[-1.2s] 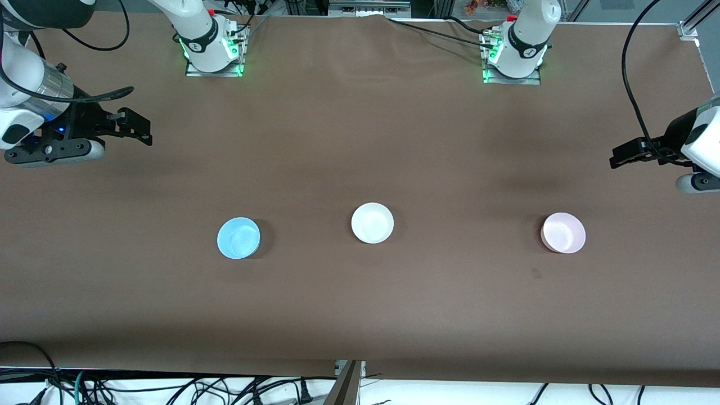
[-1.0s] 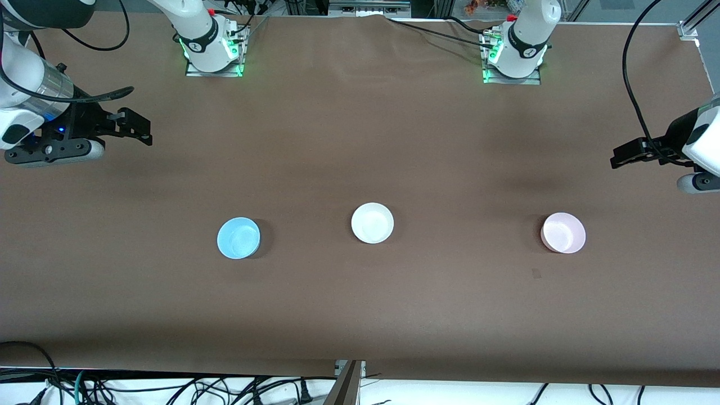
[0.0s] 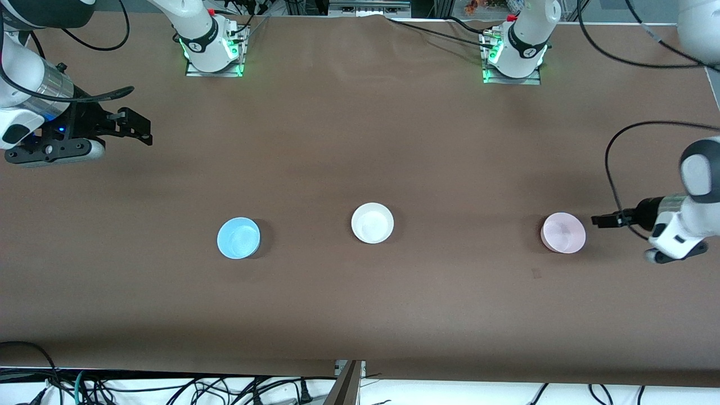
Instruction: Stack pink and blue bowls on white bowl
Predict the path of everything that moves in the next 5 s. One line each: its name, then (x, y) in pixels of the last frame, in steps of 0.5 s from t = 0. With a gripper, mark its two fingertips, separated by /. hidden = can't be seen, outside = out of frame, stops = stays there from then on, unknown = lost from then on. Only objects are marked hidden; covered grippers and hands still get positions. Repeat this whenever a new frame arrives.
pink bowl: (564, 233) (564, 233) (564, 233) (561, 230) (541, 234) (459, 236) (397, 225) (376, 219) stops
blue bowl: (238, 237) (238, 237) (238, 237) (238, 237) (238, 237) (238, 237) (238, 237) (238, 237) (240, 239) (243, 241) (262, 241)
robot's left gripper: (595, 219)/(625, 212) (576, 230)/(603, 227) (569, 229)/(590, 227) (577, 228)/(580, 228) (563, 230)/(564, 230) (479, 234)/(480, 234) (407, 222)/(408, 222) (391, 215)/(392, 215) stops
robot's right gripper: (106, 147)/(149, 142) (106, 147)/(149, 142) (107, 149)/(150, 144) (110, 152)/(152, 147) (125, 173)/(165, 168) (135, 179)/(174, 174) (163, 215)/(197, 210) (197, 241)/(225, 238) (213, 244)/(226, 242) (222, 243)/(223, 243) (236, 242)/(237, 242)

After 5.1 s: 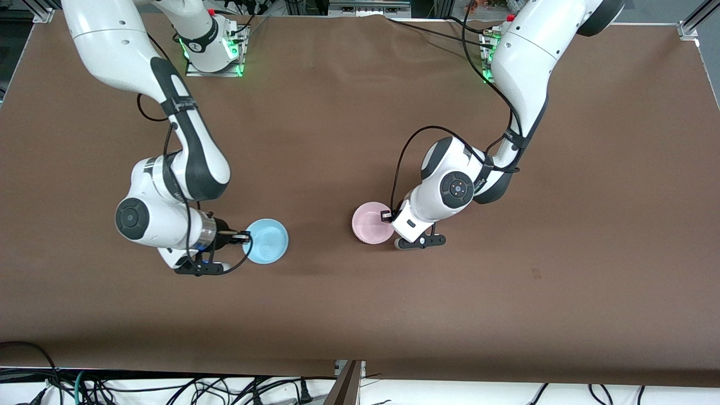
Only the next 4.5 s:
blue bowl: (266, 241) (296, 235) (331, 223) (366, 215) (372, 217) (373, 220) stops
robot's left gripper: (392, 220)/(392, 220) (387, 223)/(397, 222) (435, 228)/(467, 224) (580, 218)/(620, 213) (624, 172)/(668, 168) (616, 170)/(659, 165) stops
robot's right gripper: (242, 241)/(243, 241) (278, 232)/(278, 232) (308, 217)/(309, 217) (347, 207)/(347, 207) (352, 208)/(353, 209) (355, 211)/(356, 211) (353, 213)/(353, 213) (346, 212)/(360, 218) (301, 225)/(331, 236) (217, 189)/(255, 192)

